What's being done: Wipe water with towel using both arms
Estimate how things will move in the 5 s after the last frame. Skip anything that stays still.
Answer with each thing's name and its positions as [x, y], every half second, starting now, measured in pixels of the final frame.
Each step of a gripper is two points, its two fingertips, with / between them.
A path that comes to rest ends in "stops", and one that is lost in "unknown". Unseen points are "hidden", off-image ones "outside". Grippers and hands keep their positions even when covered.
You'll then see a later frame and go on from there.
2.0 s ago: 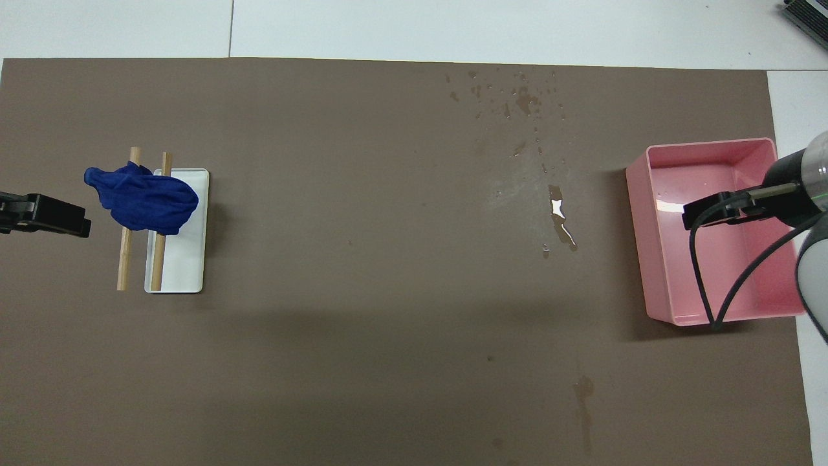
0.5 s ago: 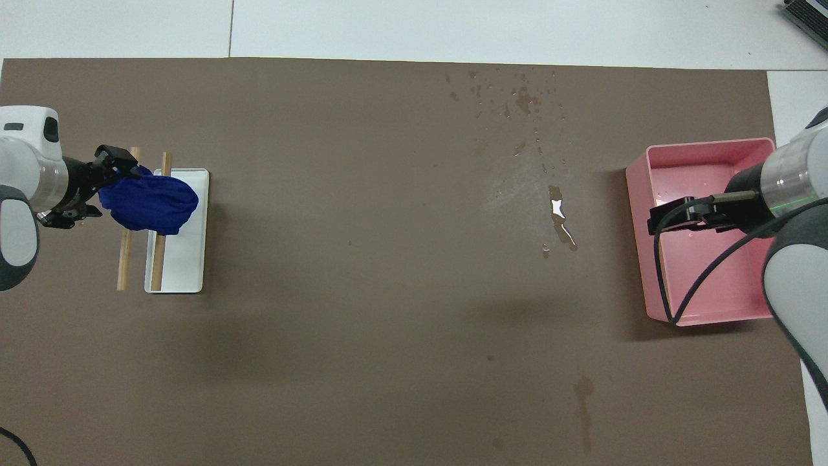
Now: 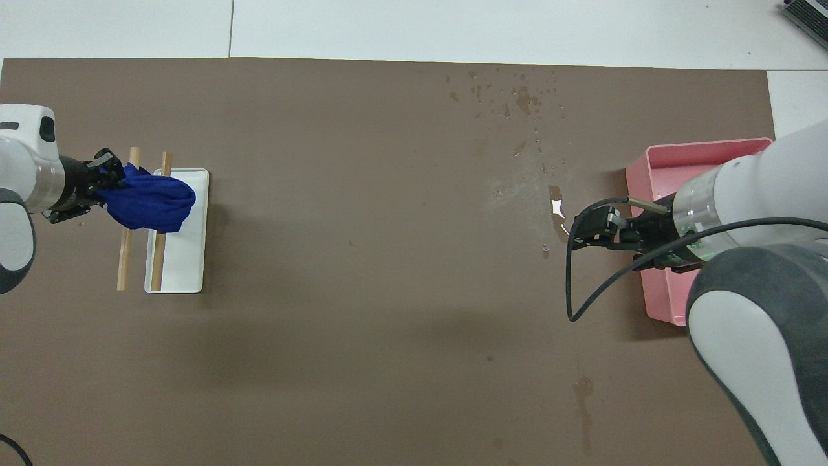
blue towel: [146, 199] [143, 179] [172, 149] [315, 205] [398, 248] [421, 263] [429, 259] [432, 259] [440, 274] [486, 285] [549, 268]
robot's left gripper: [119, 185]/[108, 196] [114, 158]/[107, 169] [146, 128]/[148, 143] [304, 182]/[304, 198] [382, 231]/[381, 247] [411, 252]/[411, 269] [423, 242]/[423, 259] [426, 242]/[426, 259] [398, 194]/[395, 264] [312, 149]/[280, 206] [230, 175]/[170, 196]
robot's right gripper: [633, 262]/[576, 243] [582, 281]/[535, 242] [519, 281]/[489, 225] [471, 265]/[462, 199] [441, 270]/[439, 204] [424, 280]/[422, 215] [422, 271]/[419, 226] [421, 256]/[418, 240] [417, 268]/[414, 256] [485, 285]/[476, 278] [563, 268]/[553, 268]

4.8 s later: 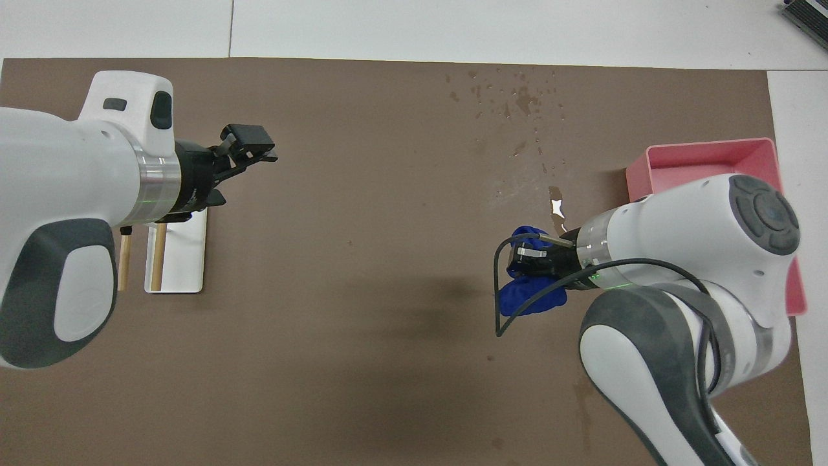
blue towel: [532, 274] [569, 261] [580, 248] [574, 233] [568, 208] [558, 181] [551, 171] [553, 187] [555, 222] [543, 230] [539, 204]
robot's left gripper: [267, 153]/[220, 194] [184, 204]/[118, 208] [125, 219]/[52, 214] [118, 216]/[47, 213] [105, 217]/[35, 212] stops
robot's right gripper: [527, 276]/[517, 273] [572, 263]/[563, 265] [583, 251]/[575, 255] [574, 235]/[566, 239] [570, 210]/[562, 214] [561, 183]/[553, 186] [546, 168]/[538, 172] [553, 196]/[546, 200] [552, 234]/[548, 235] [535, 238]/[531, 238] [533, 204]/[529, 205]

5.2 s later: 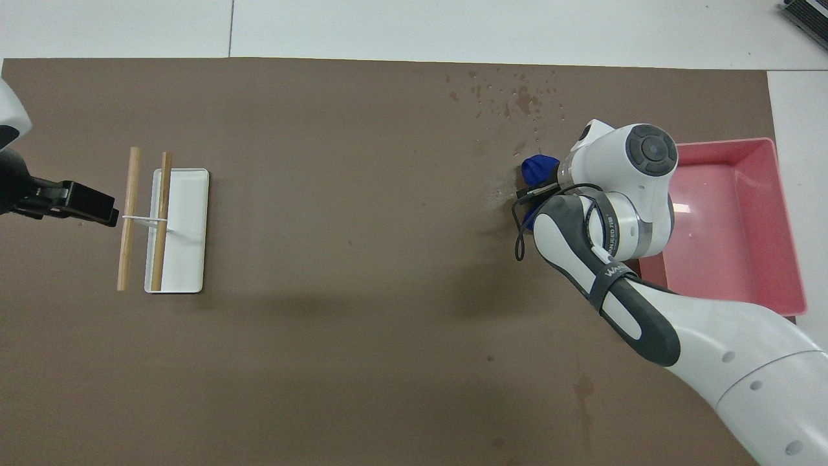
blue towel: [543, 192] [546, 175] [540, 169] [521, 177] [520, 178] [544, 172] [590, 160] [663, 160] [719, 174] [718, 196] [685, 219]
robot's right gripper: [540, 193]/[536, 194] [542, 173]/[538, 175] [535, 165]/[531, 167] [511, 177]/[508, 177] [511, 177]/[507, 178] [539, 169]/[536, 170] [583, 161]/[579, 164] [658, 162]/[653, 165] [737, 183]/[733, 186] [738, 197]/[725, 207] [783, 168]/[734, 203]

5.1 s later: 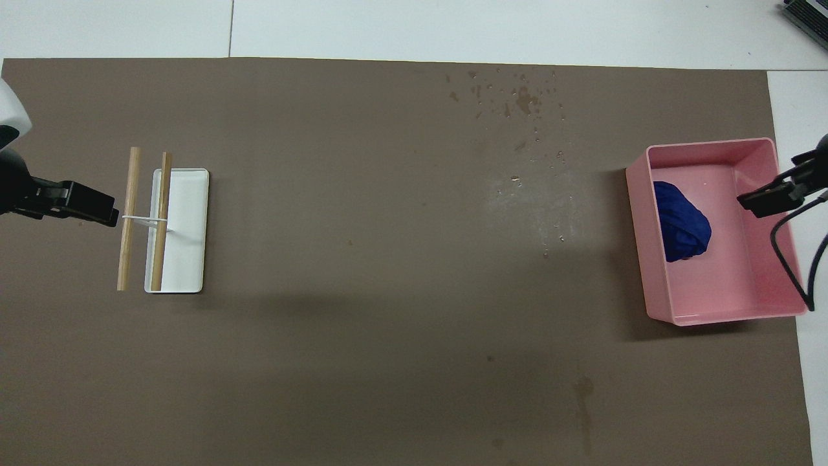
robot's right gripper: [795, 166]/[743, 202] outside/[782, 242] [793, 223]/[719, 245] [735, 227]/[665, 241] [728, 225]/[659, 239] [730, 217]/[660, 228] [728, 216]/[658, 227] [732, 213]/[664, 222] [733, 217]/[665, 226] [740, 216]/[672, 224] [760, 220]/[690, 226]

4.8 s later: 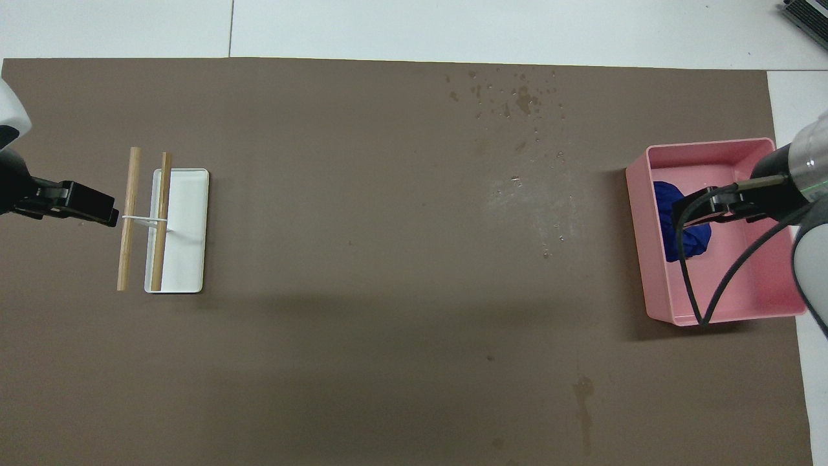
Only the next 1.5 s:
robot's right gripper: [746, 216]/[677, 223] [768, 220]/[697, 225] stops

